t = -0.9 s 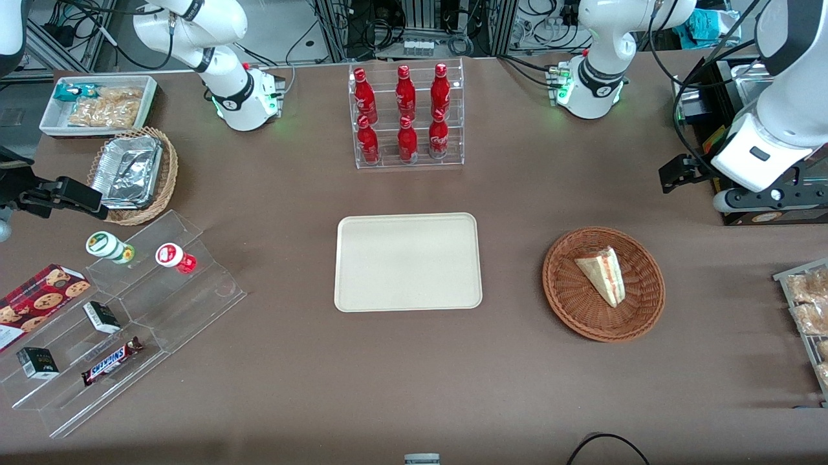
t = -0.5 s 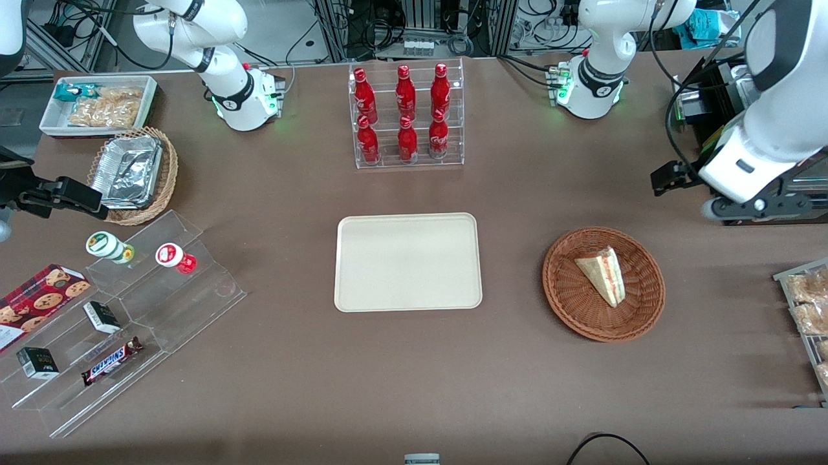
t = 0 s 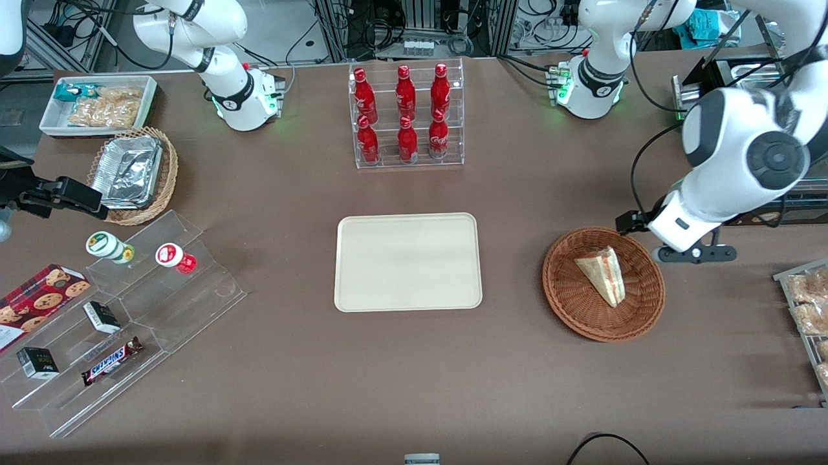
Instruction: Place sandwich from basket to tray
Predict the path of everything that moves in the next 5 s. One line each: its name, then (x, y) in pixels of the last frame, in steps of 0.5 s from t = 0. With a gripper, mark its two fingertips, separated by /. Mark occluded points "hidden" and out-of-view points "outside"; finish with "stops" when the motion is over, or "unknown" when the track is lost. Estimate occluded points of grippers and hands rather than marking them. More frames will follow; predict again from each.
wrapped triangular sandwich: (603, 275) (603, 275) (603, 275) (603, 275) (595, 273) (536, 273) (477, 269) (433, 259) (411, 256) stops
gripper: (624, 231)/(667, 230) (604, 251)/(639, 242) (598, 270)/(622, 249) (596, 268)/(609, 256) (601, 259)/(606, 256) (532, 255)/(537, 253) (465, 247)/(470, 246) (413, 232)/(419, 231) (409, 242)/(415, 241) (395, 245)/(418, 242) (419, 238)/(456, 227)

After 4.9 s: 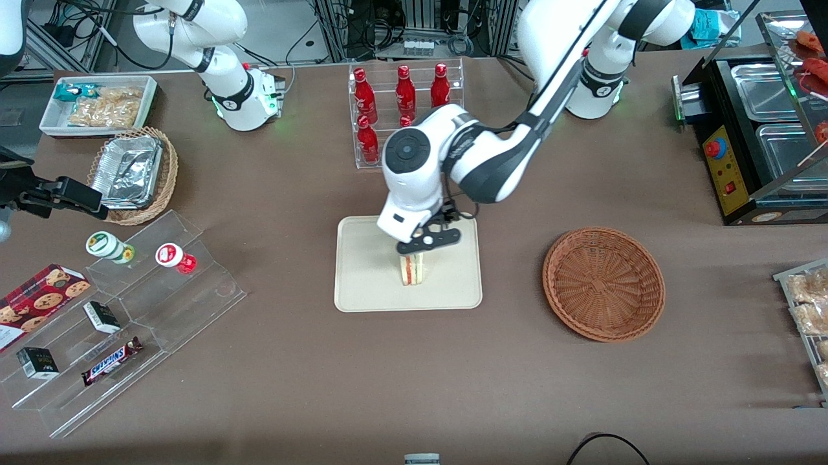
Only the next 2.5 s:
gripper: (407, 236)/(444, 226) (473, 250)/(510, 238) (541, 232)/(581, 225) (611, 187)/(656, 185) (661, 172)/(710, 171) (684, 184)/(734, 180)

